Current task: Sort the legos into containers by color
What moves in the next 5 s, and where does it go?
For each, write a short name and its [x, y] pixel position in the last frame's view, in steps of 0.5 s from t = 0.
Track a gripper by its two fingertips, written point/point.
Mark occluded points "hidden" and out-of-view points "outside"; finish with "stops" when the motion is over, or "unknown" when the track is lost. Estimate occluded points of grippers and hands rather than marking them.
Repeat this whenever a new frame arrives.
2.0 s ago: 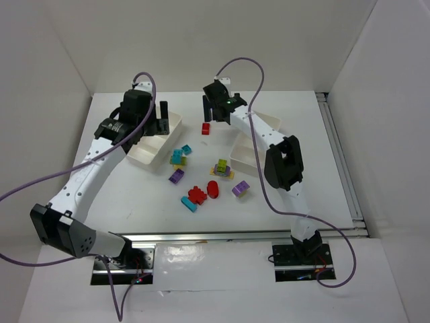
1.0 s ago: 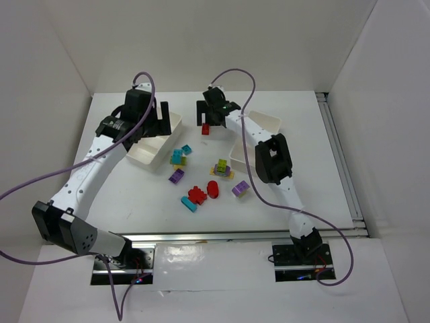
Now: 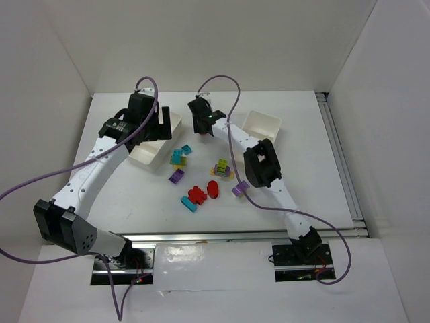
small red brick: [204, 129] hidden [262, 115] [254, 127] hidden [254, 127] [254, 127] [254, 127] hidden [254, 127] [254, 127]
red oval brick: [213, 189] [213, 189] [213, 189] [213, 189] [213, 189] [213, 189] hidden hidden hidden [255, 124] [258, 122]
robot's left gripper: [144, 133]/[167, 132] [157, 140]/[179, 140] [171, 144]/[193, 145] [171, 147]/[193, 148] [163, 137]/[185, 137] [144, 142]/[167, 136] [146, 146]/[168, 140] [146, 148]/[169, 143] [149, 148]/[170, 144] [167, 162]/[189, 161] [170, 165]/[192, 164]
robot's right gripper: [200, 129]/[207, 128] [246, 92]/[254, 94] [260, 111]/[268, 113] [257, 116]/[269, 118] [207, 147]/[222, 143] [205, 185]/[221, 179] [208, 190]/[223, 185] [208, 187]/[219, 183] [222, 132]/[234, 131] [251, 123]/[263, 125] [253, 117]/[269, 120]

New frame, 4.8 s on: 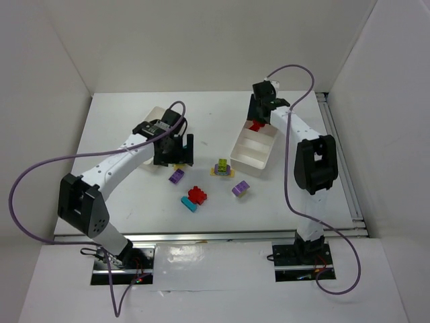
teal rounded brick: hidden hidden [177, 157] [181, 150] [190, 132] [193, 127] [192, 123] [190, 124] [165, 115] [161, 122] [158, 124]
small lime green brick: [180, 161] [180, 161] [180, 161] [185, 154] [199, 134] [203, 131] [202, 131] [220, 145] stops
short yellow brick: [179, 166] [179, 166] [179, 166] [184, 159] [198, 141] [203, 138] [204, 138] [219, 150] stops
robot's left gripper: [168, 165]/[191, 164] [165, 161]/[186, 160] [170, 156]/[186, 154] [178, 155]/[185, 154] [186, 124]/[192, 124] [189, 129]/[194, 128] [188, 123]/[191, 120] [186, 127]/[189, 124] [156, 115]/[162, 112] [152, 118]/[166, 112] [182, 148]/[200, 143]
robot's right gripper: [253, 118]/[269, 121] [251, 123]/[267, 124] [245, 124]/[262, 125] [243, 125]/[261, 126] [220, 129]/[234, 128] [204, 130]/[217, 131] [206, 131]/[216, 135] [206, 125]/[216, 129] [225, 119]/[242, 123] [234, 118]/[251, 121] [236, 120]/[255, 124]

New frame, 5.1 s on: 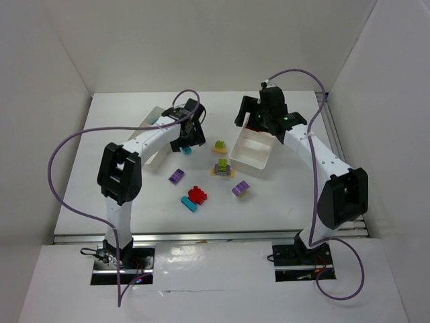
small teal square brick: [186, 149] [187, 149] [188, 149] [185, 142] [166, 113] [169, 125] hidden [169, 127] stops
purple rectangular brick: [177, 176] [177, 176] [177, 176] [177, 176] [177, 176] [177, 176] [177, 176] [177, 176] [175, 174] [166, 136] [154, 138]
robot's left gripper: [180, 150]/[198, 145] [179, 154]/[193, 148] [181, 151]/[194, 146] [186, 141]/[192, 139] [162, 110]/[168, 107] [161, 121]/[173, 115] [175, 152]/[192, 150] [163, 173]/[183, 174] [174, 176]/[181, 176] [166, 133]/[173, 132] [149, 140]/[156, 137]
robot's right gripper: [237, 121]/[256, 125] [239, 125]/[258, 129] [240, 125]/[260, 129] [241, 125]/[261, 129] [242, 124]/[261, 129] [243, 124]/[262, 129] [243, 126]/[262, 130] stops

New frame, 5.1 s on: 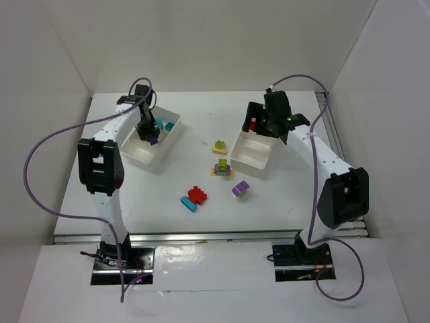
small lime green brick: [220, 145] [220, 145] [220, 145] [220, 145] [220, 145] [218, 145] [214, 140] [214, 127] [218, 122] stops
short yellow brick: [219, 150] [219, 150] [219, 150] [219, 150] [219, 150] [218, 150] [214, 145] [214, 132] [218, 127] stops
robot's left gripper: [149, 140]/[155, 137] [147, 137]/[166, 130] [180, 163]/[198, 163] [174, 153]/[192, 150] [162, 149]/[180, 144] [160, 146]/[179, 141] [162, 144]/[180, 139] [174, 137]/[194, 134] [199, 133]/[215, 135] [208, 131]/[220, 131] [211, 129]/[216, 129]
robot's right gripper: [244, 128]/[264, 132] [245, 128]/[264, 132] [246, 135]/[266, 139] [220, 149]/[239, 148] [207, 136]/[224, 135] [209, 143]/[224, 143] [211, 144]/[218, 144] [213, 118]/[221, 119] [214, 120]/[220, 121] stops

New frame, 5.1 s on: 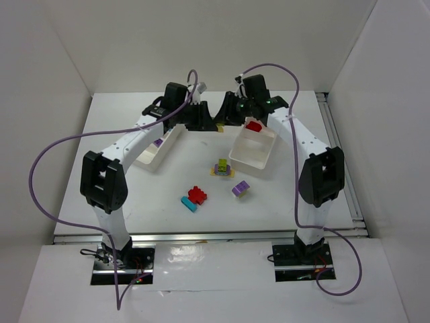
small lime green brick: [220, 123] [233, 111] [236, 113] [246, 120] [257, 129] [253, 141] stops
short yellow brick: [219, 128] [205, 141] [152, 144] [143, 150] [141, 155] [141, 155] [141, 155] hidden hidden [141, 155] [141, 155]
lime green oblong brick: [222, 165] [222, 165] [222, 165] [222, 165] [222, 165] [222, 165] [222, 165] [222, 165] [209, 151] [192, 134] [191, 133]
purple rounded brick: [222, 170] [222, 170] [222, 170] [222, 170] [222, 170] [222, 170] [222, 170] [222, 170] [212, 156] [199, 137] [199, 135]
long yellow plate: [222, 173] [222, 173] [222, 173] [222, 173] [222, 173] [222, 173] [222, 173] [222, 173] [213, 158] [202, 139] [203, 138]
robot's left gripper: [210, 129]/[216, 129] [199, 141]/[205, 141] [144, 144]/[152, 141] [132, 155]/[147, 147] [145, 131]/[165, 123] [154, 129]/[175, 122] [188, 139]/[209, 139] [211, 161]/[229, 164] [214, 163]/[225, 165] [200, 147]/[208, 147] [188, 130]/[195, 129]
robot's right gripper: [214, 122]/[220, 124] [230, 111]/[236, 114] [234, 113]/[240, 116] [248, 126]/[255, 129] [254, 128]/[261, 130] [249, 137]/[263, 140] [254, 129]/[270, 133] [259, 127]/[276, 132] [258, 128]/[276, 133] [252, 129]/[269, 133] [225, 124]/[237, 127]

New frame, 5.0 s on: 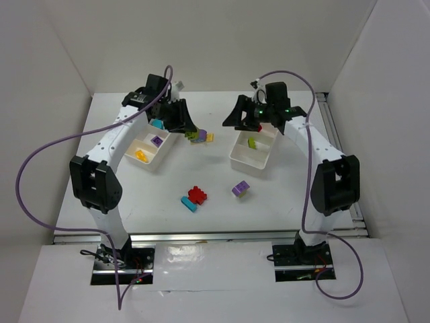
lime green oblong brick: [192, 134] [191, 132] [189, 130] [172, 121] [150, 103] [142, 92] [143, 90] [162, 103] [184, 118] [192, 115] [191, 115]
purple rounded brick: [200, 136] [199, 134] [198, 132] [181, 122] [160, 102] [154, 89] [155, 87] [174, 102] [195, 120] [204, 118] [203, 116]
long yellow plate: [204, 139] [203, 137] [202, 138] [195, 139] [161, 141] [145, 141] [146, 155] stops
robot's left gripper: [188, 131]/[194, 130] [188, 130]/[194, 128] [185, 128]/[191, 126] [165, 120]/[171, 117] [146, 103]/[151, 99] [139, 93]/[143, 88] [138, 91]/[142, 86] [164, 102]/[168, 98] [183, 119]/[187, 116] [190, 111]/[193, 113] [189, 112]/[192, 117]
robot's right gripper: [223, 124]/[234, 128] [205, 131]/[211, 134] [206, 134]/[208, 135] [207, 137]/[209, 137] [164, 139]/[166, 139] [149, 141]/[152, 141] [156, 143]/[165, 141] [204, 112]/[216, 112] [223, 116]/[234, 118] [226, 114]/[230, 121] [224, 114]/[223, 125]

